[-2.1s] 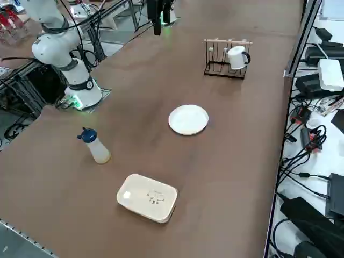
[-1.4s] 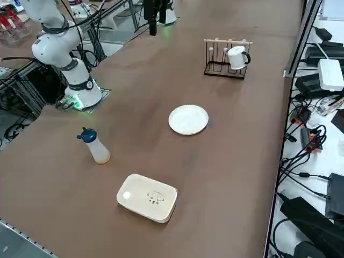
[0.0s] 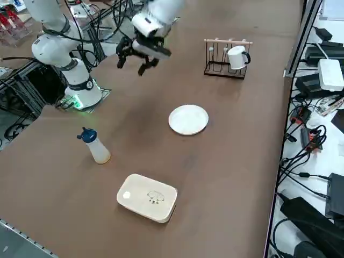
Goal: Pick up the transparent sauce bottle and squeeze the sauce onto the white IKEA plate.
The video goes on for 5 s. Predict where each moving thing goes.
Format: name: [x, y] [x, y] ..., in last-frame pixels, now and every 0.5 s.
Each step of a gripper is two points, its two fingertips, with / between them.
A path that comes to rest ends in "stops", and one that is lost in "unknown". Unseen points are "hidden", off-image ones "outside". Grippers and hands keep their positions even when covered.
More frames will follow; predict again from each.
transparent sauce bottle with blue cap: [95, 147] [95, 147] [95, 147] [95, 147] [95, 147] [95, 147] [98, 146] [101, 145] [109, 140] [134, 125] [158, 110]
gripper: [119, 68]/[140, 75] [119, 91]/[136, 105] [117, 116]/[127, 130] [104, 131]/[111, 145] [97, 133]/[102, 147] [90, 137]/[95, 151] [84, 139]/[88, 154] [84, 145]/[88, 154] [96, 141]/[101, 148] [122, 128]/[129, 134] [149, 113]/[159, 118]

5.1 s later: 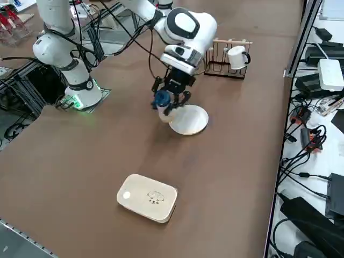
transparent sauce bottle with blue cap: [164, 106] [174, 91] [183, 75] [190, 64] [191, 69] [191, 77] [190, 85] [187, 91] [184, 96] [182, 100] [181, 103]
gripper: [155, 110]/[165, 116] [172, 98]/[182, 102] [180, 79]/[190, 82] [180, 71]/[189, 73] [182, 76]/[190, 77] [183, 80]/[191, 80] [182, 88]/[190, 87] [181, 84]/[189, 83] [174, 87]/[182, 86] [169, 90]/[177, 89] [168, 93]/[177, 93]

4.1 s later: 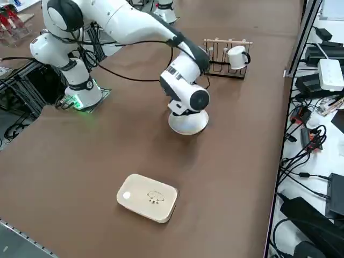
transparent sauce bottle with blue cap: [183, 98] [182, 101] [180, 103] [180, 105] [182, 106] [187, 105] [192, 101] [195, 95] [194, 94] [191, 95] [191, 90]
gripper: [172, 88]/[181, 87] [168, 91]/[177, 90] [169, 94]/[178, 93] [173, 98]/[182, 97] [176, 99]/[185, 99] [183, 100]/[191, 100] [191, 95]/[199, 96] [196, 88]/[204, 88] [189, 85]/[197, 86] [184, 85]/[192, 86] [180, 87]/[188, 88]

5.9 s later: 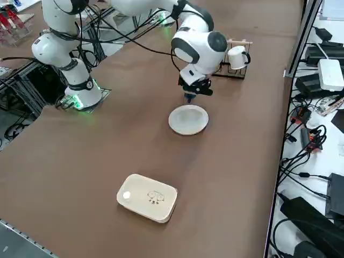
transparent sauce bottle with blue cap: [192, 82] [195, 83] [196, 86] [197, 89] [184, 88] [171, 88] [142, 109] [113, 129] [90, 146] [85, 150] [83, 152]
gripper: [185, 90]/[193, 92] [186, 96]/[195, 98] [189, 96]/[198, 99] [189, 97]/[198, 100] [179, 91]/[188, 95] [161, 89]/[170, 93] [131, 112]/[139, 116] [104, 129]/[112, 134] [72, 150]/[78, 155] [69, 152]/[75, 158] [72, 154]/[78, 160]

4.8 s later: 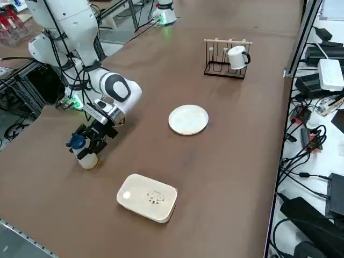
gripper: [71, 153]/[77, 159] [71, 152]/[80, 160] [71, 148]/[84, 161] [72, 149]/[86, 161] [75, 148]/[89, 159] [81, 142]/[95, 154] [94, 138]/[108, 148] [125, 124]/[139, 133] [155, 106]/[170, 115] [172, 92]/[189, 101] [180, 87]/[197, 92]

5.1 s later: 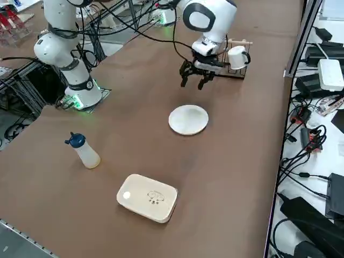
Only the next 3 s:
gripper: [182, 86]/[199, 89] [183, 75]/[199, 71] [177, 55]/[189, 44] [168, 30]/[178, 17] [162, 36]/[169, 23] [150, 37]/[158, 25] [145, 31]/[153, 20]

